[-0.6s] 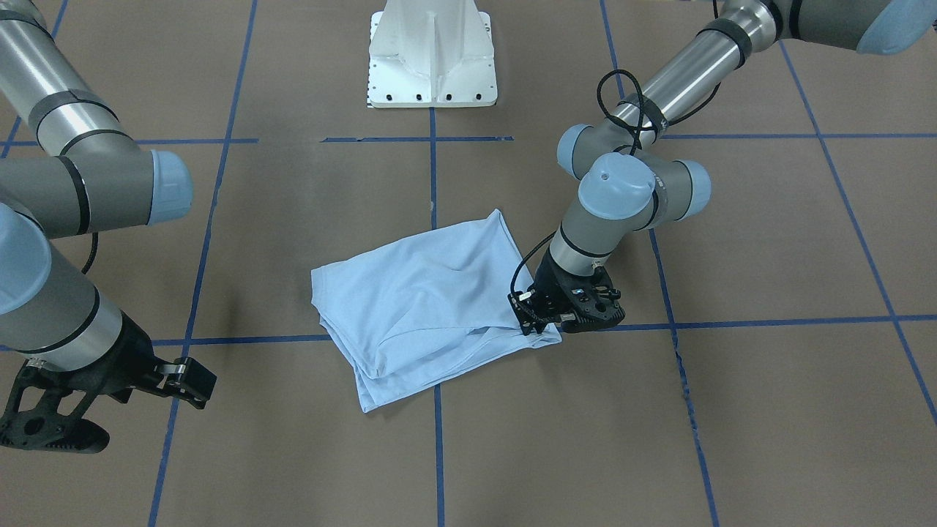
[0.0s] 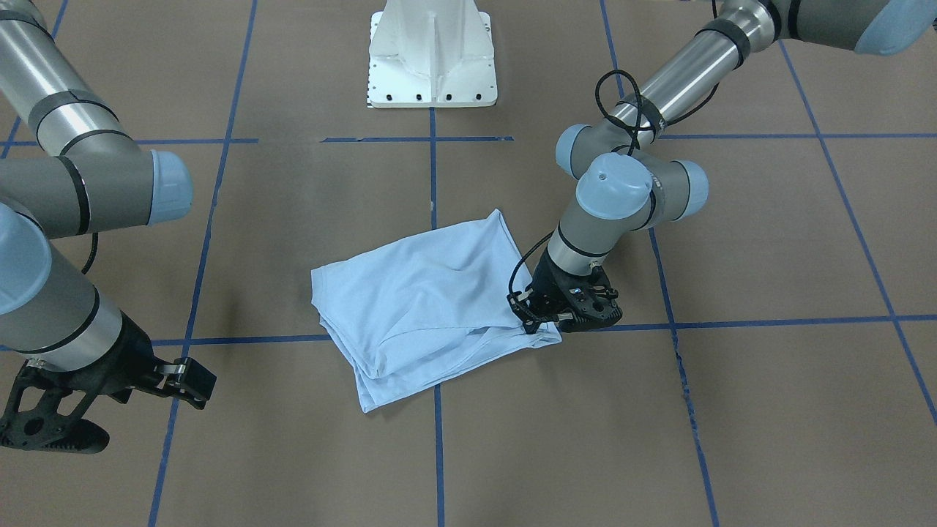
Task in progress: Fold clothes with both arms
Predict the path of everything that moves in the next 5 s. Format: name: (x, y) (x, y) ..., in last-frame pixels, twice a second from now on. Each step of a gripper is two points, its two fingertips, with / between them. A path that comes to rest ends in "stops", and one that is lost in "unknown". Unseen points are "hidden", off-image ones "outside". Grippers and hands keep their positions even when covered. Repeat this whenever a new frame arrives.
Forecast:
light blue folded shirt: (430, 309) (442, 313) (453, 318) stops
robot's left gripper: (531, 330)/(524, 330) (540, 340)/(540, 340) (572, 362)/(571, 362) (613, 374)/(585, 378) (792, 376)/(732, 371) outside/(888, 307) outside/(928, 223) outside outside outside outside
robot's right gripper: (202, 401)/(132, 397) (199, 401)/(129, 396) (196, 401)/(126, 396) (174, 402)/(104, 398) (13, 376)/outside outside outside outside outside outside outside

